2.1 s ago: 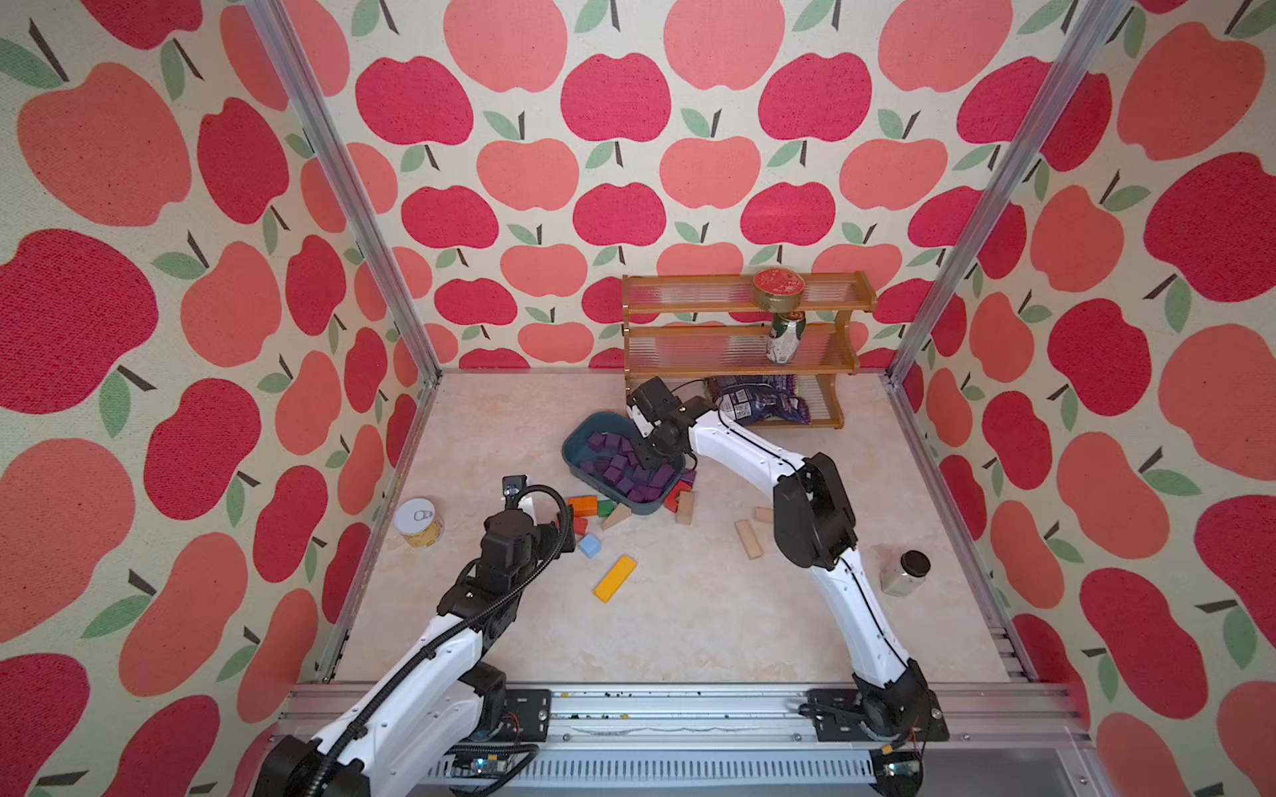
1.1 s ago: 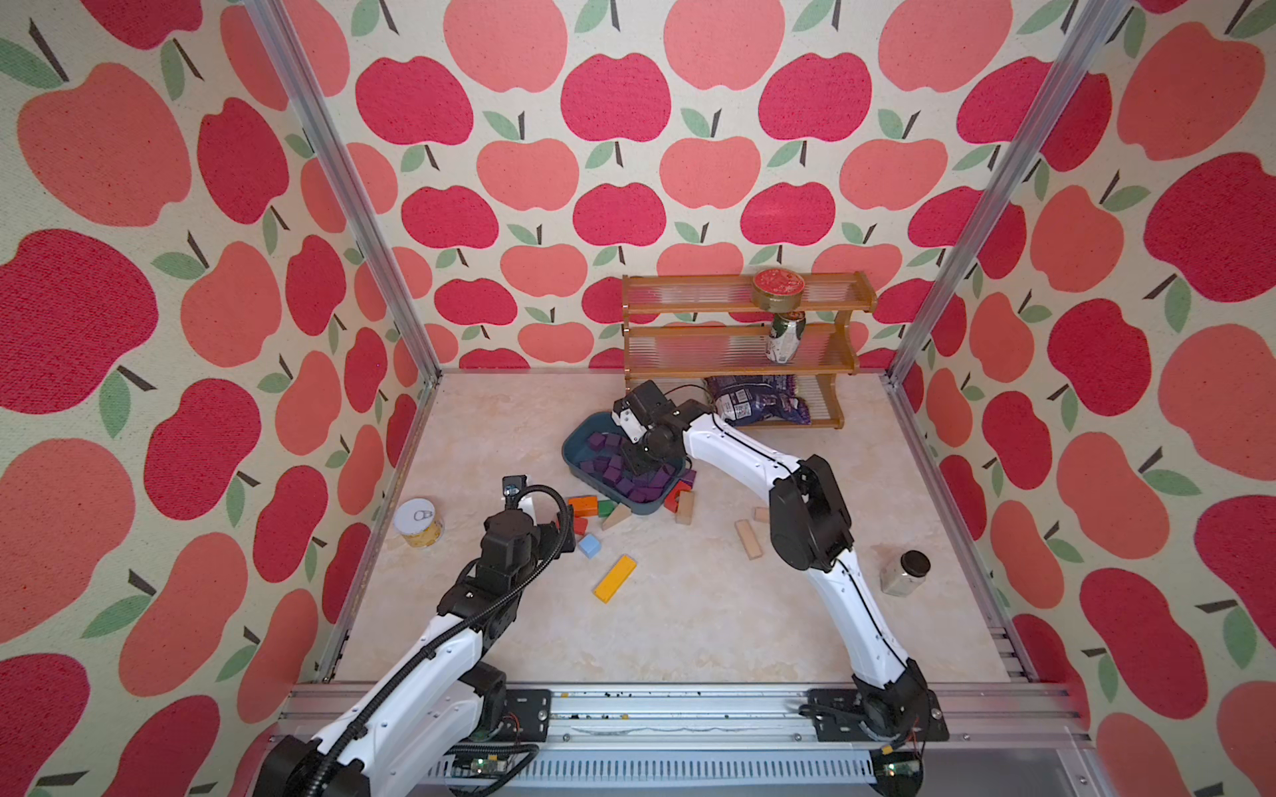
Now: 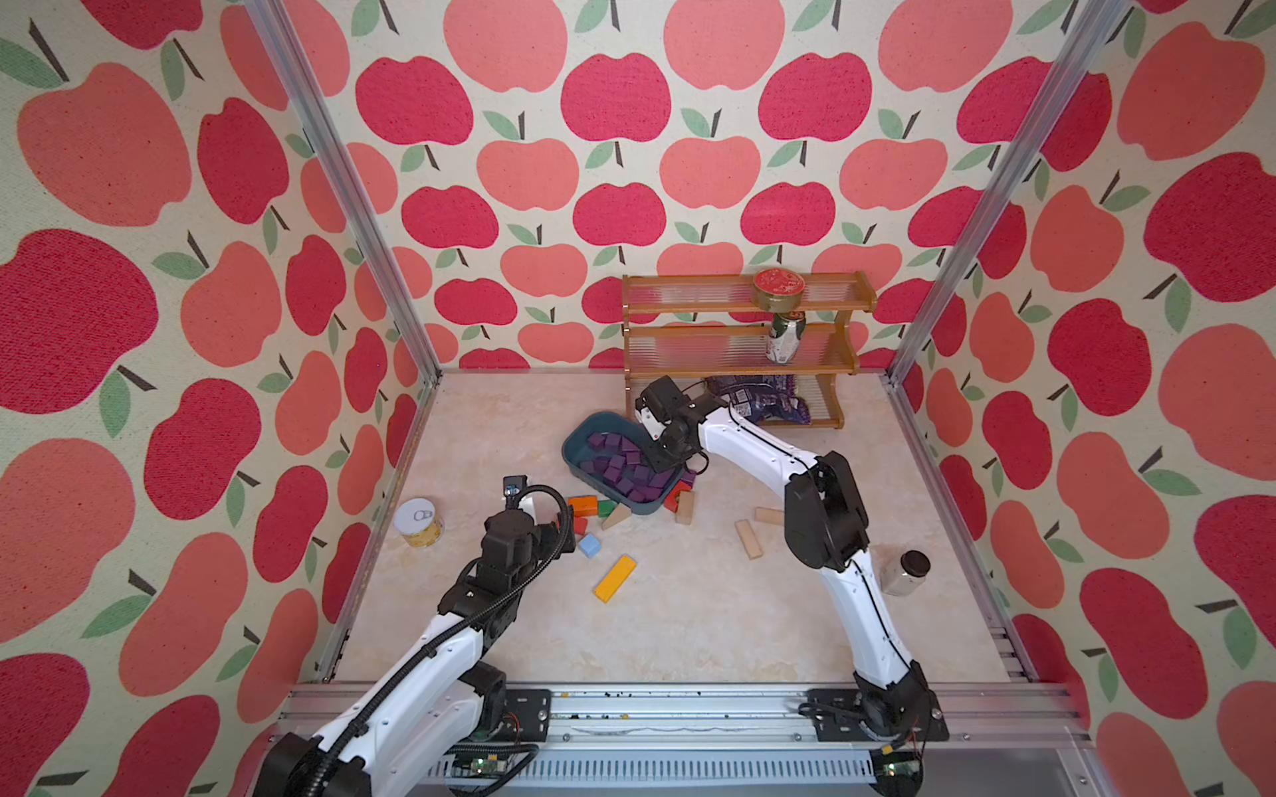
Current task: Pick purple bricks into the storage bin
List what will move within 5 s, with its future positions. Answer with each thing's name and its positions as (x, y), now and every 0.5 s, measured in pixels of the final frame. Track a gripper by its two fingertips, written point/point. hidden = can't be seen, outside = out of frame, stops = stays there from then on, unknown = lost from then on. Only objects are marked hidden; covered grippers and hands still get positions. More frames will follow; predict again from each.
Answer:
robot's right gripper: (652, 464)/(664, 458) (641, 471)/(653, 463) (647, 465)/(659, 457) (645, 466)/(656, 457) (635, 484)/(647, 474) (636, 484)/(653, 468) (652, 454)/(673, 439) (684, 468)/(705, 457) (686, 467)/(706, 457) (686, 476)/(704, 467) (680, 474)/(698, 465)

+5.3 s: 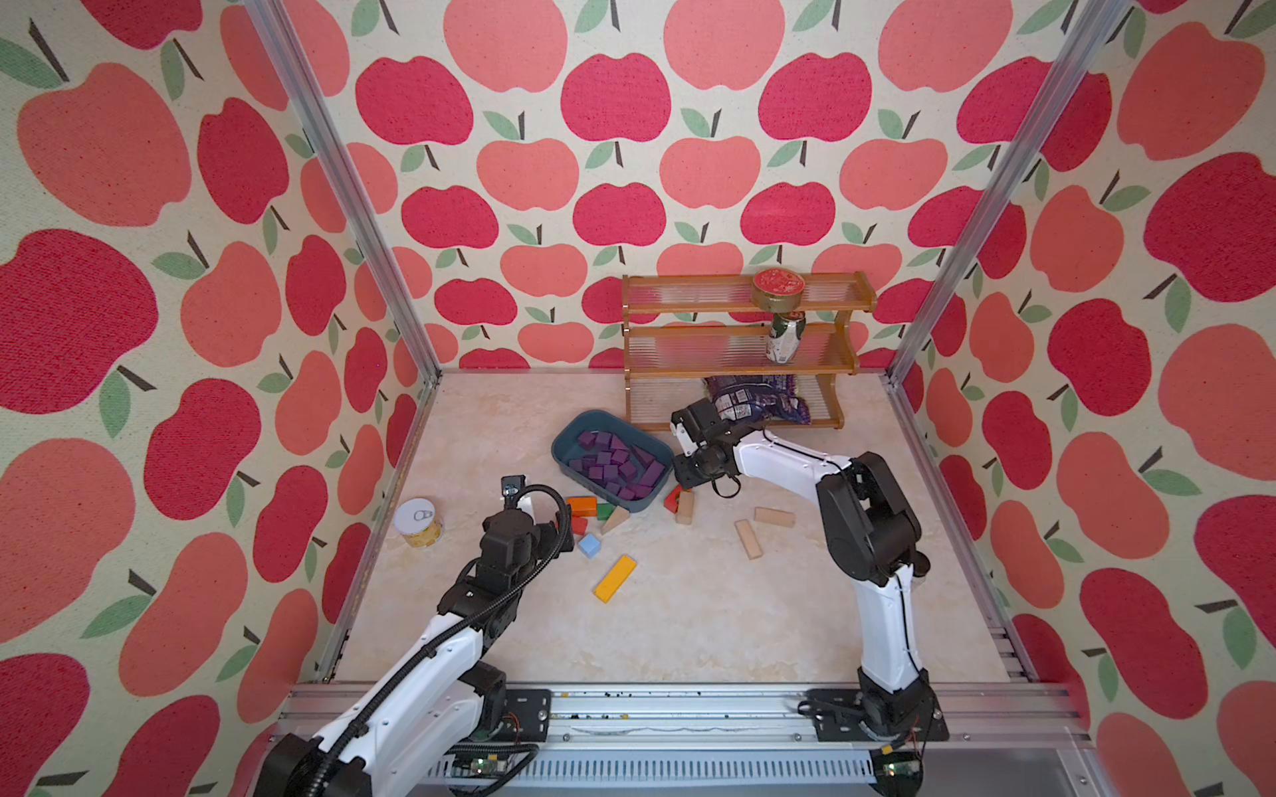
robot's right gripper: (676, 477)/(695, 470) (679, 477)/(692, 473) (681, 475)/(693, 470) (674, 457)/(688, 452) (647, 438)/(660, 431) (641, 463)/(653, 457) (635, 460)/(647, 453) (630, 458)/(641, 450) (624, 473)/(634, 463) (626, 471)/(642, 457) (651, 451)/(674, 433)

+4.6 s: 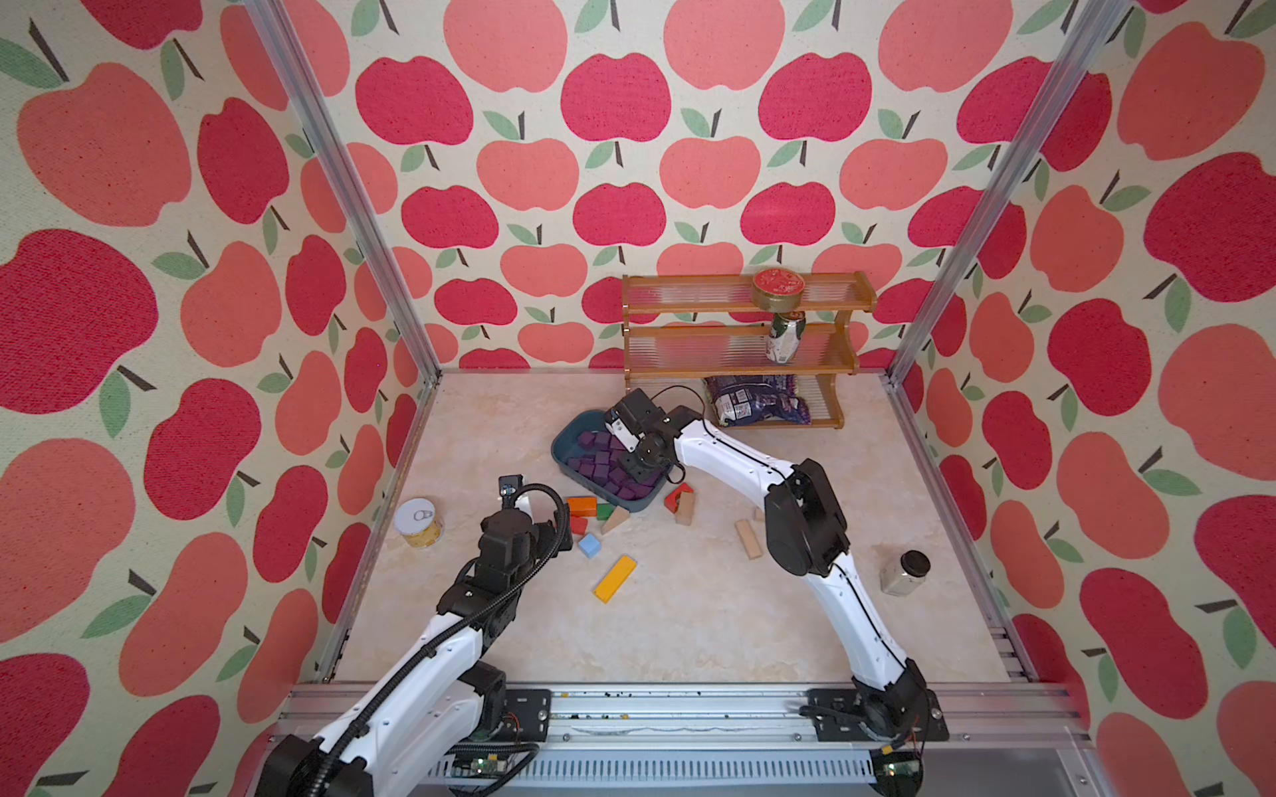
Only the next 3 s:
robot's left gripper: (514, 512)/(565, 508) (514, 512)/(565, 508) (499, 489)/(552, 486) (458, 495)/(510, 483) (445, 496)/(493, 481) (471, 481)/(517, 474) (478, 483)/(525, 479)
robot's right gripper: (629, 472)/(646, 457) (662, 450)/(688, 431) (742, 480)/(784, 463) (812, 484)/(864, 480) (842, 480)/(893, 488) (823, 479)/(872, 482) (819, 473)/(869, 475)

